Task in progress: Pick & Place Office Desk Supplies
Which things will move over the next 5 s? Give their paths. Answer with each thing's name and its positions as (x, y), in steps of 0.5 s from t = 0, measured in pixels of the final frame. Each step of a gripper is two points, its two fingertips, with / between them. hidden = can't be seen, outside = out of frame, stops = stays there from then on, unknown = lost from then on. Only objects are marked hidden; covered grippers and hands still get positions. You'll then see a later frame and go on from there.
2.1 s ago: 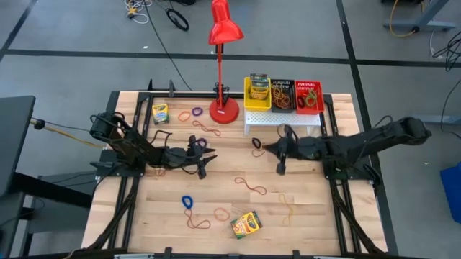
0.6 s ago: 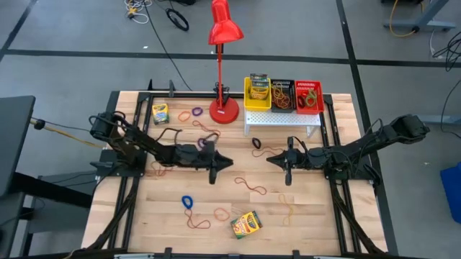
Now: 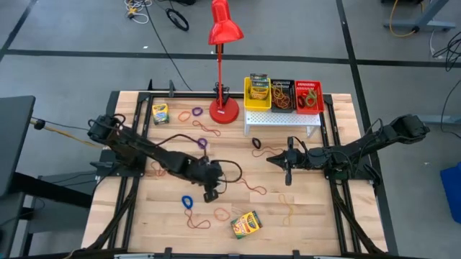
red rubber band: (159, 170) hidden (159, 170) (159, 170) hidden hidden hidden (220, 160) (231, 163) (241, 162) (245, 163)
robot's left gripper: (218, 180)/(219, 184) (189, 184)/(191, 188) (171, 188)/(172, 190) (161, 183)/(164, 188) (156, 179)/(159, 186) (163, 169)/(167, 174) (183, 165)/(183, 165) (217, 154)/(217, 154) (230, 155)/(230, 155) (246, 156)/(246, 156) (248, 157)/(248, 158)
robot's right gripper: (267, 160)/(267, 160) (267, 160)/(267, 160) (267, 160)/(267, 160) (267, 160)/(267, 160) (267, 160)/(267, 160) (267, 160)/(267, 160) (267, 160)/(267, 160) (267, 160)/(267, 160) (266, 159)/(266, 159) (258, 163)/(259, 161) (244, 164)/(246, 157)

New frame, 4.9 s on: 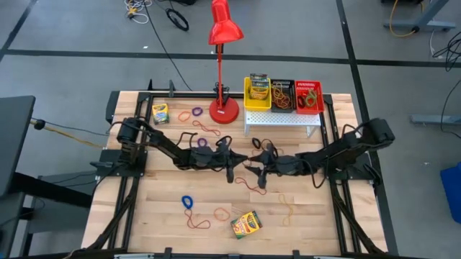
red rubber band: (245, 163) (246, 163) (252, 161) (263, 140) (275, 111) (280, 96) stops
robot's left gripper: (248, 157)/(248, 157) (248, 156)/(248, 158) (230, 152)/(231, 159) (226, 147)/(228, 152) (226, 147)/(228, 153) (225, 146)/(228, 152) (225, 147)/(228, 152) (226, 146)/(228, 152) (228, 147)/(230, 152) (232, 167)/(232, 167) (222, 168)/(223, 171)
robot's right gripper: (245, 166)/(247, 159) (244, 162)/(244, 161) (248, 160)/(248, 160) (263, 136)/(263, 136) (273, 103)/(273, 103) (282, 86)/(282, 86) (278, 84)/(278, 83) (282, 84)/(291, 78) (279, 105)/(279, 105) (276, 152)/(276, 152) (278, 164)/(278, 164)

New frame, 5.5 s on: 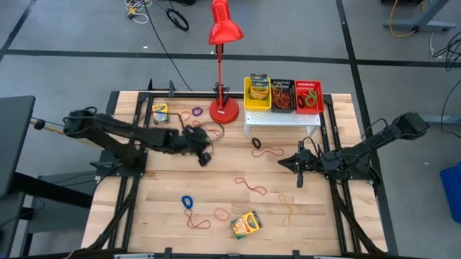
yellow crayon box: (161, 114) (161, 114) (161, 114) (163, 118) (168, 126) (172, 133) (173, 136) (196, 143) (226, 150) (236, 150) (241, 148)
robot's left gripper: (210, 143)/(210, 144) (189, 124)/(190, 125) (172, 116)/(179, 119) (166, 117)/(174, 120) (169, 133)/(169, 133) (173, 135)/(178, 139) (172, 141)/(172, 141) (184, 151)/(184, 152) (227, 163)/(227, 163) (242, 156)/(242, 156) (244, 155)/(244, 155)
robot's right gripper: (278, 163)/(278, 162) (278, 163)/(278, 162) (278, 162)/(278, 161) (278, 162)/(278, 161) (278, 162)/(278, 161) (278, 162)/(278, 161) (278, 162)/(278, 161) (278, 162)/(278, 161) (276, 160)/(276, 159) (263, 151)/(266, 148) (248, 153)/(252, 148)

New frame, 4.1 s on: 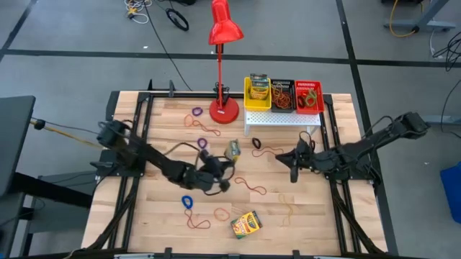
yellow crayon box: (233, 151) (237, 150) (241, 148) (246, 141) (251, 126) (256, 101) (258, 88) stops
robot's left gripper: (231, 161)/(231, 161) (243, 155)/(243, 156) (244, 155)/(244, 155) (244, 155)/(244, 156) (232, 160)/(236, 167) (229, 161)/(229, 162) stops
robot's right gripper: (275, 157)/(276, 156) (261, 147)/(265, 143) (246, 153)/(251, 148) (247, 152)/(249, 149) (257, 143)/(258, 138) (266, 101)/(267, 96) (263, 101)/(263, 96) (262, 97)/(263, 91) (263, 91)/(264, 82) (261, 87)/(264, 76) (266, 81)/(270, 69)

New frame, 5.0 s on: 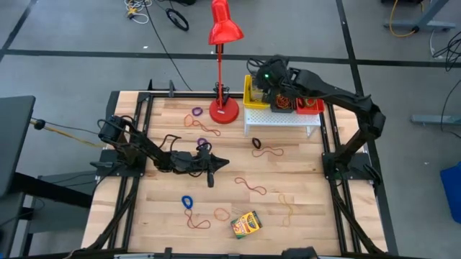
robot's right gripper: (266, 81)/(270, 69) (270, 111)/(270, 110) (275, 159)/(275, 158) (285, 195)/(285, 188) (280, 199)/(279, 195) (282, 193)/(282, 192) (282, 195)/(282, 190) (282, 193)/(282, 192) (280, 175)/(280, 175) (283, 111)/(283, 111) (292, 69)/(292, 69)

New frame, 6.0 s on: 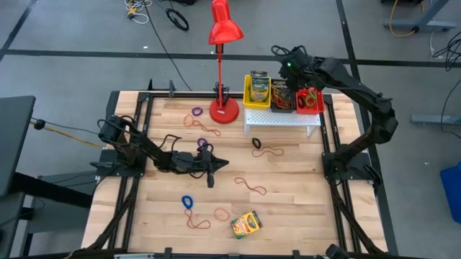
blue hair tie: (187, 202) (187, 202) (187, 202) (187, 202) (187, 202) hidden hidden (238, 167) (255, 159) (262, 156) (262, 156)
robot's left gripper: (229, 162)/(229, 162) (229, 162)/(229, 162) (229, 161)/(229, 162) (226, 164)/(226, 164) (198, 180)/(199, 183) (187, 192)/(188, 199) (188, 192)/(188, 195) (228, 164)/(228, 164) (254, 152)/(255, 153) (259, 152)/(260, 152) (260, 153)/(260, 154)
robot's right gripper: (290, 83)/(291, 80) (286, 93)/(286, 93) (272, 148)/(272, 148) (275, 170)/(275, 170) (275, 169)/(275, 169) (275, 169)/(275, 169) (275, 170)/(275, 169) (275, 166)/(275, 166) (276, 159)/(277, 154) (266, 163)/(270, 155) (260, 158)/(261, 155)

